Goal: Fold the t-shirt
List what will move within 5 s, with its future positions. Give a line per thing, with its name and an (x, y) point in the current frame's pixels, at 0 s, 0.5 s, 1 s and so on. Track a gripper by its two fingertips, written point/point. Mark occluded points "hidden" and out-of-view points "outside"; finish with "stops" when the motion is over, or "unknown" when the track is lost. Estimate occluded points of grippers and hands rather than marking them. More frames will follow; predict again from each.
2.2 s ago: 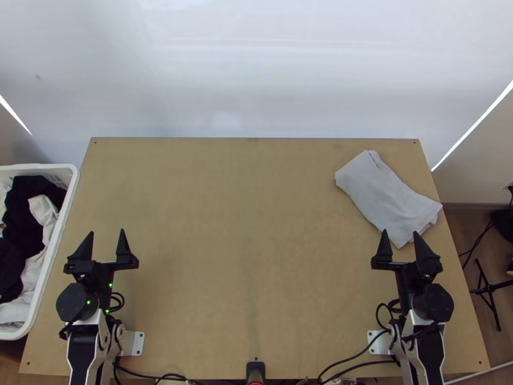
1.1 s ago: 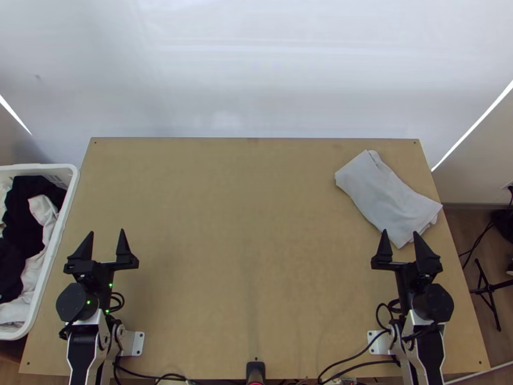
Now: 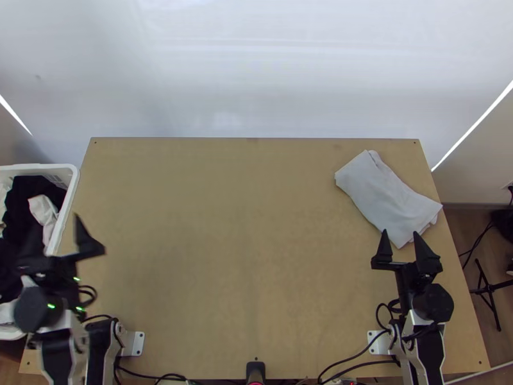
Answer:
black t-shirt: (27, 210) (27, 210) (27, 210) (27, 210) (25, 207) (22, 202) (38, 183) (82, 178) (123, 196) (154, 203) (186, 210)
robot's left gripper: (43, 218)/(82, 211) outside/(24, 181) (4, 189)/(33, 176) (29, 181)/(54, 173) (47, 181)/(48, 181) outside outside (128, 123)/(128, 123) (222, 175)/(222, 175) (281, 196)/(281, 196) (324, 193)/(324, 193)

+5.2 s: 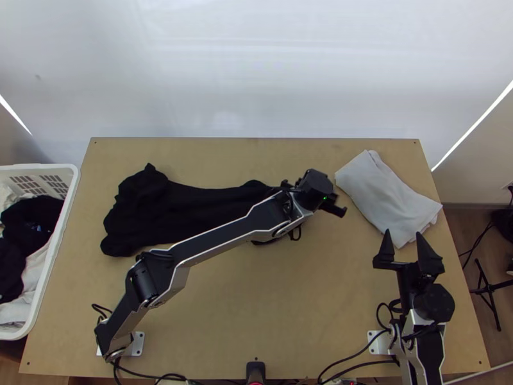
robot's left gripper: (324, 187)/(337, 193) (300, 150)/(329, 162) (210, 112)/(241, 119) (196, 173)/(224, 185) (239, 214)/(258, 240) (246, 232)/(261, 259) (265, 231)/(277, 257) (282, 235)/(288, 252) (283, 241)/(287, 252) (276, 242)/(279, 253) (277, 240)/(277, 240)
robot's right gripper: (384, 229)/(416, 232) (400, 223)/(434, 227) (392, 204)/(429, 202) (368, 181)/(404, 179) (359, 168)/(393, 167) (309, 162)/(340, 159) (301, 162)/(331, 159) (322, 161)/(353, 158) (330, 164)/(362, 161) (332, 166)/(364, 162) (333, 170)/(364, 166)

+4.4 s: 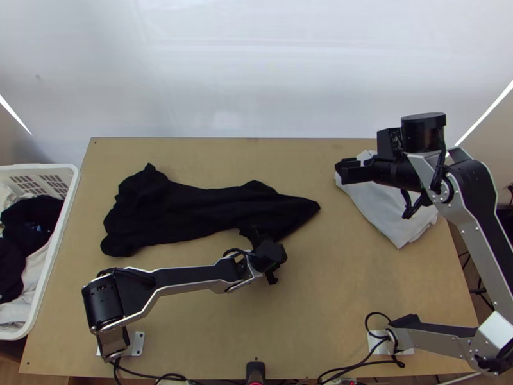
black t-shirt: (196, 213) (196, 213) (195, 210) (189, 212) (193, 220) (196, 226) (197, 227) (204, 225) (239, 237) stops
robot's left gripper: (276, 242)/(280, 253) (277, 241)/(278, 244) (275, 203)/(275, 203) (245, 216)/(245, 216) (217, 257)/(217, 257) (222, 283)/(222, 283) (223, 287)/(223, 287) (220, 274)/(220, 274) (223, 257)/(223, 257) (225, 249)/(225, 249) (225, 247)/(225, 247)
robot's right gripper: (332, 166)/(363, 163) (332, 170)/(363, 166) (337, 168)/(368, 164) (324, 148)/(354, 148) (267, 143)/(292, 147) (234, 180)/(258, 178) (231, 214)/(251, 211) (260, 211)/(260, 211) (289, 242)/(294, 239) (260, 208)/(280, 201) (235, 224)/(253, 218)

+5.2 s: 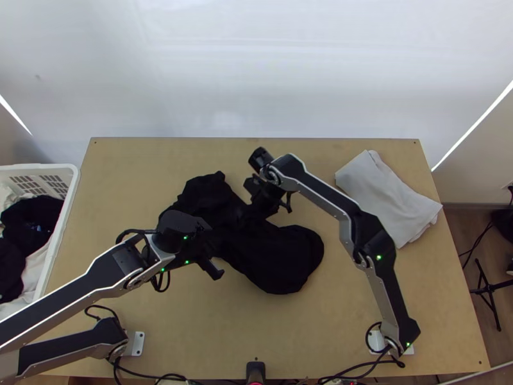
black t-shirt: (239, 236) (240, 233) (252, 233) (252, 233) (252, 233) (252, 232) (249, 221) (239, 180) (239, 140) (245, 172) (270, 228)
robot's left gripper: (225, 245)/(225, 245) (224, 235)/(224, 235) (223, 226)/(223, 226) (223, 223)/(223, 223) (224, 221)/(224, 221) (225, 219)/(225, 219) (219, 200)/(219, 200) (168, 133)/(168, 133) (91, 105)/(91, 105) (54, 111)/(54, 111) (19, 146)/(19, 146)
robot's right gripper: (234, 231)/(253, 224) (252, 222)/(253, 222) (293, 233)/(295, 233) (279, 188)/(296, 187) (268, 180)/(279, 180) (264, 186)/(275, 186) (272, 171)/(272, 171) (310, 112)/(310, 112) (388, 82)/(388, 82) (435, 135)/(435, 135) outside

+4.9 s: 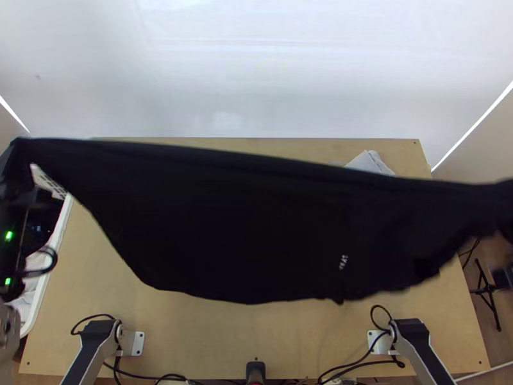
black t-shirt: (269, 223) (274, 246) (274, 280) (256, 298) (249, 274) (247, 244) (244, 234) (240, 225) (239, 225) (239, 230) (240, 236)
robot's left gripper: (23, 136)/(23, 136) (23, 183)/(23, 183) (10, 213)/(10, 213) (5, 238)/(5, 238) (78, 200)/(78, 200) (117, 167)/(117, 167) (137, 152)/(137, 152) (143, 145)/(143, 145) (143, 152)/(143, 152) (148, 172)/(148, 172) (140, 186)/(140, 186)
robot's right gripper: outside outside outside outside (427, 216)/(427, 215) (365, 174)/(365, 174) (335, 162)/(335, 162) (325, 154)/(325, 154) (323, 154)/(324, 154) (323, 170)/(323, 170) (325, 189)/(325, 189)

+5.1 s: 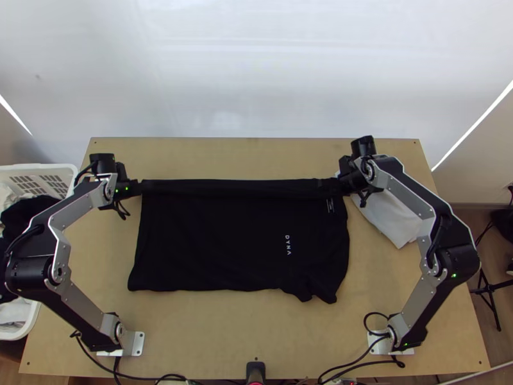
robot's left gripper: (139, 188)/(139, 188) (144, 200)/(144, 200) (136, 206)/(155, 204) (122, 201)/(147, 199) (120, 201)/(146, 197) (119, 203)/(145, 200) (117, 204)/(144, 200) (122, 222)/(149, 223) (118, 267)/(144, 275) (122, 284)/(142, 293) (138, 285)/(138, 285)
robot's right gripper: (325, 193)/(325, 193) (329, 204)/(329, 204) (321, 207)/(340, 207) (339, 238)/(367, 241) (345, 278)/(354, 280) (332, 290)/(344, 290) (324, 284)/(339, 284) (332, 279)/(333, 279) (333, 270)/(334, 270) (333, 264)/(333, 264) (333, 259)/(333, 259)

